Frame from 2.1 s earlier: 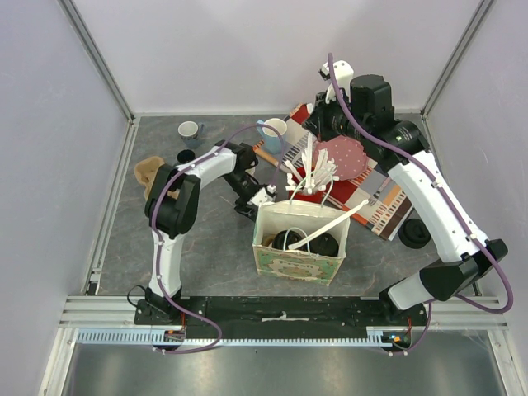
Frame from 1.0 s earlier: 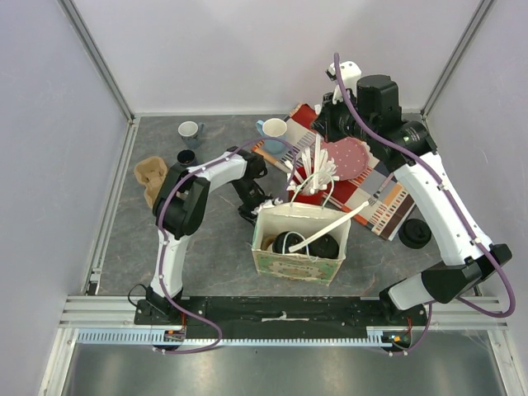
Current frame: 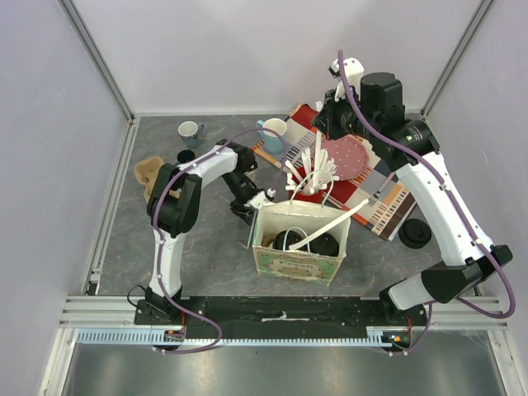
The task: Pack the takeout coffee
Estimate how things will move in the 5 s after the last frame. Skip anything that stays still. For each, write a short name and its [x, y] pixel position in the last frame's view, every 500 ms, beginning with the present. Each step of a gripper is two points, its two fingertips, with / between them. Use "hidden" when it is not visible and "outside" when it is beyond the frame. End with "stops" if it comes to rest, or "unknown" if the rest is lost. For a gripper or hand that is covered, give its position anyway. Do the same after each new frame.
white wrapped straw: [252, 228] [252, 229] [252, 230] [249, 232] [248, 212] [241, 195] [243, 171] [267, 151] [291, 185] [295, 217] [294, 231]
robot's left gripper: [261, 216]/[251, 225] [256, 223]/[246, 232] [254, 227]/[250, 230] [248, 232]/[248, 232] [249, 215]/[249, 215] [242, 192]/[242, 192] [243, 156]/[243, 156] [282, 143]/[282, 143] [299, 172]/[299, 172] [304, 210]/[304, 210] [302, 208]/[298, 224]
robot's right gripper: [314, 121]/[314, 121] [315, 121]/[315, 121] [318, 122]/[318, 122] [318, 121]/[318, 121] [319, 115]/[319, 115] [320, 104]/[320, 104] [323, 112]/[323, 112] [324, 113]/[324, 113] [325, 117]/[325, 117] [325, 111]/[325, 111] [321, 112]/[321, 112]

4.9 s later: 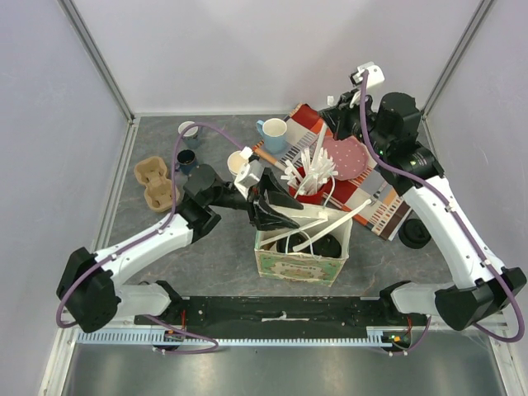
white wrapped straw: [332, 225] [332, 225] [330, 227] [328, 228] [331, 225] [331, 225] [331, 225] [331, 226] [329, 231] [329, 218] [321, 191]
white wrapped straw: [322, 135] [316, 151] [312, 163] [309, 171] stops
robot's left gripper: [303, 208]/[300, 224] [286, 168]/[289, 189] [277, 155]/[284, 174] [278, 154]/[284, 173] [276, 149]/[284, 169] [251, 132]/[268, 154] [250, 138]/[266, 160] [253, 142]/[267, 164] [252, 144]/[266, 167] [252, 147]/[266, 170] [252, 151]/[265, 174]
robot's right gripper: [322, 111]/[322, 111] [314, 131]/[314, 131] [309, 146]/[309, 146] [306, 158]/[312, 153] [301, 150]/[323, 134] [359, 107]/[388, 105] [373, 152]/[396, 160] [362, 202]/[376, 211] [362, 210]/[365, 212] [363, 200]/[363, 200] [361, 170]/[361, 170]

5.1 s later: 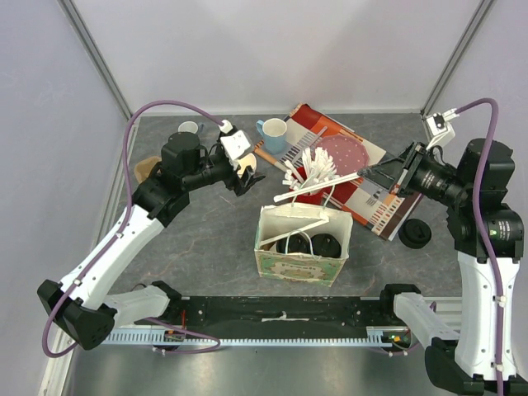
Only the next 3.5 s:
white wrapped straw: [319, 186] [300, 207] [300, 205] [296, 213] [294, 224] [293, 229] stops
robot's left gripper: [252, 151]/[265, 174] [252, 151]/[265, 174] [252, 151]/[265, 174] [252, 151]/[265, 175] [238, 144]/[255, 165] [190, 150]/[218, 158] [174, 190]/[199, 191] [173, 190]/[197, 190]
robot's right gripper: [361, 169]/[361, 169] [332, 182]/[332, 182] [327, 184]/[327, 184] [313, 202]/[327, 191] [328, 144]/[357, 137] [397, 141]/[425, 153] [402, 177]/[429, 190] [402, 179]/[429, 192]

